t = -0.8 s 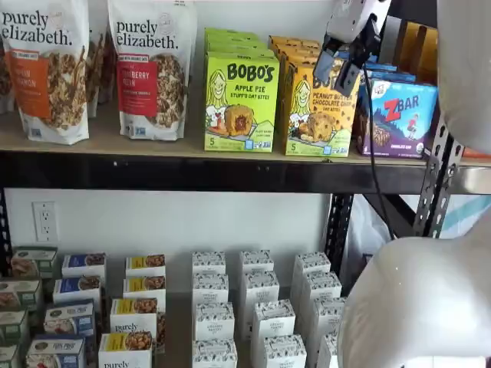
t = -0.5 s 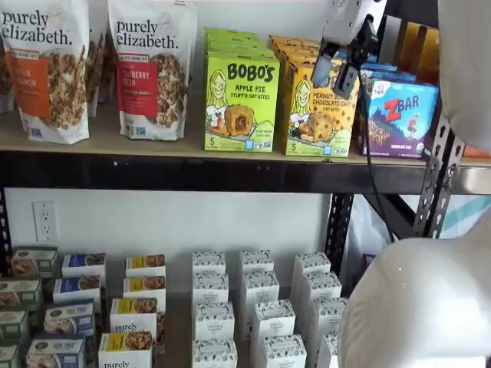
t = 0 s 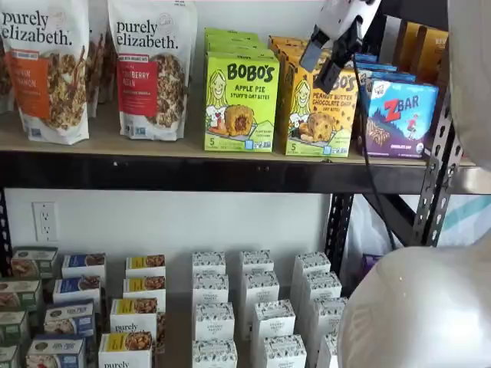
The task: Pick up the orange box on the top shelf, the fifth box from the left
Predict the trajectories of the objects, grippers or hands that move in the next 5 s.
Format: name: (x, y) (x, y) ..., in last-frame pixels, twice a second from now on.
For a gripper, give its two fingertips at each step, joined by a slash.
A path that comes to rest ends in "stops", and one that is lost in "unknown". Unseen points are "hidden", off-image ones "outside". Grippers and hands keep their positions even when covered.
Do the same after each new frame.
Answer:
robot gripper: (305, 69)/(322, 90) (306, 54)/(318, 82) (308, 43)/(316, 75) (316, 49)/(326, 77) (320, 60)/(333, 85) (321, 68)/(336, 94) (322, 75)/(336, 101) (322, 78)/(334, 104) (325, 88)/(332, 106) (327, 95)/(331, 106) (328, 97)/(331, 106)

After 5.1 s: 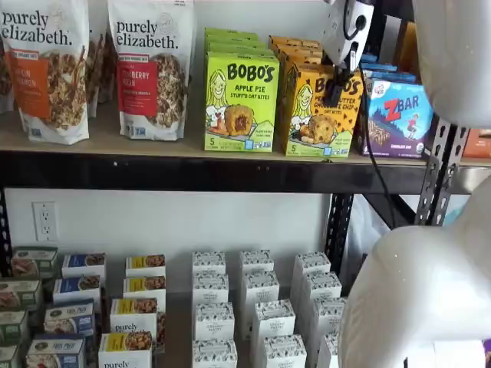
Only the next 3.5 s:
orange Bobo's peanut butter chocolate chip box: (322, 110) (322, 110) (321, 110) (324, 110) (330, 106) (336, 102) (342, 111) (347, 124)
robot gripper: (328, 97)/(331, 106) (327, 97)/(330, 106) (326, 96)/(328, 104) (328, 96)/(331, 104) (335, 91)/(339, 100) (342, 87)/(347, 95) (348, 96)/(353, 106) (354, 110)/(358, 120)

